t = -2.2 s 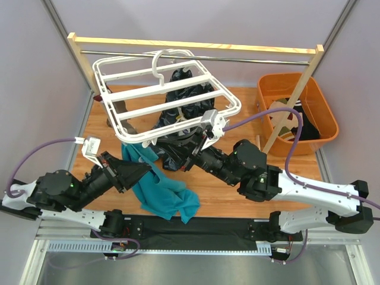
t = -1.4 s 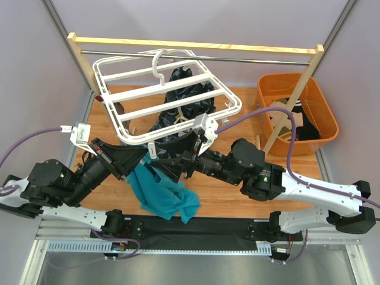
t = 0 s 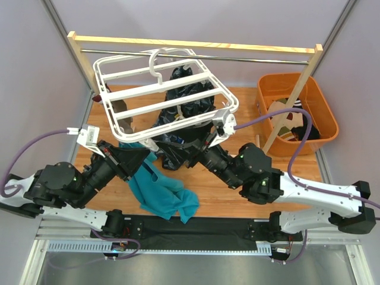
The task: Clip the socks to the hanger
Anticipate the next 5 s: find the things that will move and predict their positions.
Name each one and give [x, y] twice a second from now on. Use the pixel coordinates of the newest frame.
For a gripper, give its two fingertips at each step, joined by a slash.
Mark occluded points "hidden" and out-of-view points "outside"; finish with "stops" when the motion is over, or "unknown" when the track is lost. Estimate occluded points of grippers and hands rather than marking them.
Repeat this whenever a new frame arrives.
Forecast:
robot's left gripper: [147, 149]/[149, 150] [152, 149]/[155, 150] [144, 152]/[147, 152] [142, 155]/[145, 156] [137, 154]/[139, 155] [136, 148]/[138, 151] [159, 149]/[165, 158] [157, 144]/[168, 150] [156, 147]/[167, 152] [153, 148]/[164, 153] [157, 151]/[167, 156]
robot's right gripper: [157, 139]/[170, 127] [148, 151]/[162, 136] [139, 154]/[153, 140] [134, 148]/[149, 136] [140, 139]/[145, 136] [150, 140]/[152, 138] [157, 158]/[159, 155] [155, 159]/[157, 156] [157, 159]/[159, 157] stops

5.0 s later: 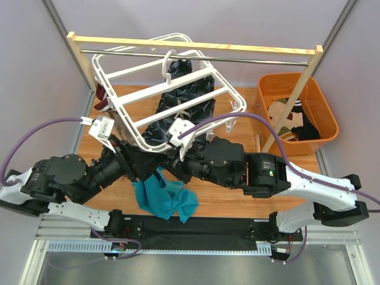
robot's left gripper: [156, 151]/[167, 156] [157, 154]/[167, 156] [163, 153]/[170, 154] [163, 153]/[168, 154] [159, 153]/[163, 154] [154, 151]/[157, 152] [151, 150]/[153, 150] [148, 149]/[150, 149] [147, 150]/[150, 150] [146, 150]/[149, 150] [144, 150]/[146, 150]
robot's right gripper: [159, 160]/[161, 158] [160, 159]/[162, 157] [160, 160]/[161, 158] [158, 161]/[161, 156] [156, 169]/[167, 152] [166, 163]/[177, 146] [186, 153]/[194, 144] [231, 155]/[239, 153] [271, 167]/[278, 170] [297, 150]/[303, 154] [311, 139]/[320, 149]

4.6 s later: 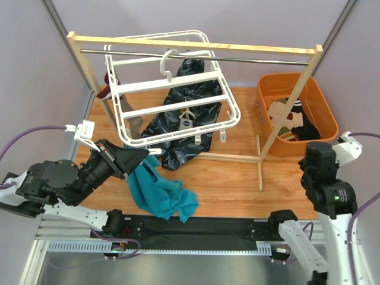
beige sock with maroon and olive stripes: [283, 119] [283, 119] [283, 119] [283, 119] [282, 117] [285, 111] [282, 111] [280, 112] [280, 112] [279, 112] [286, 108]
robot's right gripper: [312, 154]/[316, 159] [311, 117]/[323, 130] [300, 97]/[312, 109] [288, 99]/[299, 110] [288, 101]/[288, 101] [304, 81]/[304, 81] [296, 82]/[300, 87] [294, 92]/[299, 97] [278, 98]/[288, 104] [278, 104]/[278, 104] [301, 82]/[301, 82]

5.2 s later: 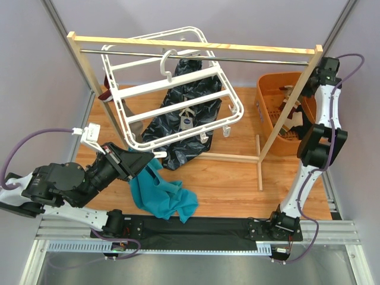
beige sock with maroon and olive stripes: [289, 106] [284, 109] [281, 111] [280, 111] [280, 111] [286, 105] [299, 100] [304, 128] [260, 142] [215, 157] [188, 164]
robot's right gripper: [301, 86]/[301, 86] [291, 91]/[292, 93] [282, 94]/[290, 101] [281, 95]/[289, 100] [281, 104]/[283, 105] [294, 93]/[294, 93] [305, 85]/[305, 85] [319, 117]/[319, 117] [247, 169]/[247, 169] [206, 168]/[206, 168] [190, 149]/[190, 149]

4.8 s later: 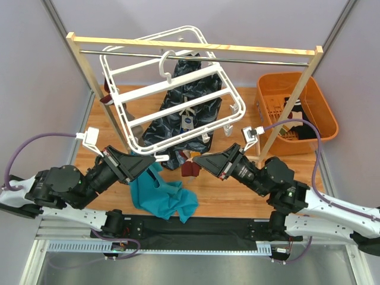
beige sock with maroon and olive stripes: [190, 165] [186, 162] [186, 161] [184, 161] [180, 160] [178, 162] [179, 162] [178, 164] [176, 169] [175, 173] [170, 174]
robot's left gripper: [153, 158]/[155, 158] [154, 159]/[155, 158] [154, 159]/[155, 158] [154, 159]/[155, 158] [154, 159]/[155, 159] [154, 159]/[155, 159] [154, 159]/[155, 158] [154, 160]/[156, 159] [154, 165]/[159, 163] [148, 165]/[155, 164] [146, 161]/[157, 159]
robot's right gripper: [194, 157]/[194, 157] [187, 145]/[187, 145] [185, 144]/[185, 144] [184, 142]/[184, 142] [181, 143]/[181, 143] [178, 144]/[178, 144] [179, 144]/[179, 144] [176, 144]/[176, 144] [176, 144]/[176, 144] [174, 157]/[183, 156] [170, 173]/[185, 164]

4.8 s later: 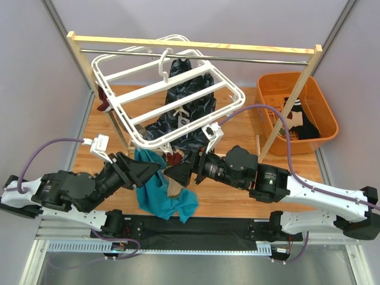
white clip hanger: [166, 91] [164, 92] [163, 93] [163, 93] [163, 93] [163, 95] [163, 99] [171, 99] [173, 97] [169, 95] [167, 95]
beige sock with maroon and olive stripes: [174, 172] [166, 175] [162, 177] [165, 176] [168, 175] [164, 178] [139, 180] [130, 179] [133, 178] stops
wooden rack with metal rail: [195, 101] [195, 101] [195, 101] [195, 101] [195, 101] [195, 102] [196, 107] stops
robot's left gripper: [151, 164]/[160, 164] [139, 156]/[150, 154] [137, 156]/[148, 153] [137, 156]/[147, 154] [136, 157]/[145, 155] [142, 169]/[142, 175] [182, 170]/[186, 181] [182, 168]/[189, 178] [185, 160]/[192, 167] [183, 158]/[191, 163] [180, 154]/[188, 159]
robot's right gripper: [165, 169]/[176, 163] [205, 165]/[217, 158] [206, 146]/[219, 135] [192, 140]/[206, 128] [191, 129]/[198, 124] [192, 131]/[194, 129] [178, 155]/[179, 153] [188, 157]/[189, 155] [187, 157]/[189, 156] [192, 165]/[197, 160] [191, 165]/[198, 153]

